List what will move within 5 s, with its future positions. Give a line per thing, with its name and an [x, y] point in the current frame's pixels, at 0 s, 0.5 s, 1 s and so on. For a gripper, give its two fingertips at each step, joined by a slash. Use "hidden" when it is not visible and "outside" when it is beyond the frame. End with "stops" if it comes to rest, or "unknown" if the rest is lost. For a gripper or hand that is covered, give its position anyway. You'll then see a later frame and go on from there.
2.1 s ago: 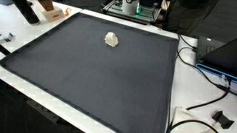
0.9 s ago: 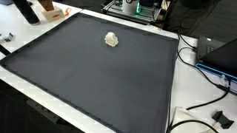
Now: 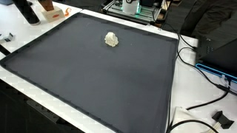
blue measuring scoop: hidden hidden hidden hidden [108, 1] [108, 3] [107, 6] [106, 8] [105, 9] [105, 13] [105, 16]
gripper: outside outside outside outside outside outside [97, 4]/outside [97, 7]/outside [97, 9]/outside [97, 13]/[97, 4] [98, 17]/[97, 9]

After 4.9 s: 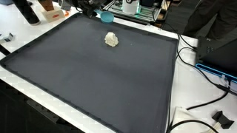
blue measuring scoop: [105, 16] [103, 22] [104, 26] [106, 28] [107, 28] [107, 27] [103, 25] [97, 28] [91, 30] [84, 28] [81, 28]
gripper: [98, 16]/[97, 8] [97, 21]/[96, 15] [97, 26]/[97, 21] [100, 27]/[99, 22] [100, 26]/[101, 21] [98, 23]/[101, 19] [95, 18]/[101, 16] [91, 19]/[98, 19] [86, 20]/[94, 23] [81, 18]/[88, 24] [80, 20]/[86, 26]

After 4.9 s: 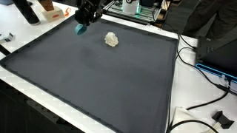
blue measuring scoop: [81, 28] [79, 27] [81, 28] [84, 30] [87, 33] [89, 33] [90, 30] [92, 25] [95, 17] [98, 8] [100, 3]
gripper: [80, 19]/[87, 26] [80, 20]/[86, 28] [82, 22]/[87, 30] [86, 25]/[92, 33] [90, 27]/[96, 35] [93, 28]/[98, 35] [94, 26]/[100, 33] [94, 18]/[101, 25] [94, 6]/[103, 11] outside outside

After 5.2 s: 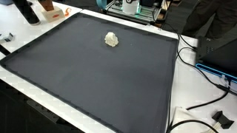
blue measuring scoop: [101, 1] [104, 3] [109, 7] [115, 10] [110, 17] [107, 22] [107, 27] [108, 31] [107, 32] stops
gripper: outside outside outside [107, 5]/outside [100, 14]/[104, 7] [99, 20]/[102, 14] [100, 26]/[103, 20] [100, 28]/[102, 23] [99, 30]/[102, 26] stops

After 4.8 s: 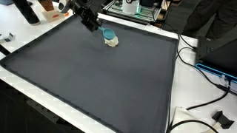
blue measuring scoop: [107, 33] [108, 34] [107, 34] [106, 34] [107, 35] [107, 35] [107, 35] [106, 33] [103, 27] [101, 21] [100, 16]
gripper: [98, 30]/[102, 26] [99, 32]/[102, 28] [99, 32]/[102, 29] [98, 32]/[101, 28] [98, 32]/[101, 28] [98, 33]/[102, 29] [98, 32]/[102, 29] [99, 30]/[103, 26] [95, 22]/[101, 19] [92, 10]/[100, 7] [92, 3]/[101, 2]

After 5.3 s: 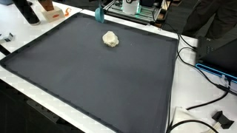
blue measuring scoop: [100, 13] [100, 12] [99, 11] [93, 11] [87, 11] [88, 12] [89, 14] [89, 16] [89, 18] [91, 20] [92, 21]
gripper: [92, 2]/[102, 1] [93, 1]/[103, 1] [93, 1]/[102, 1] outside/[97, 4] [86, 1]/[93, 9] [88, 3]/[94, 12] [91, 7]/[96, 15] [91, 9]/[96, 18] [93, 12]/[98, 21] [96, 15]/[100, 24] [97, 16]/[102, 25]

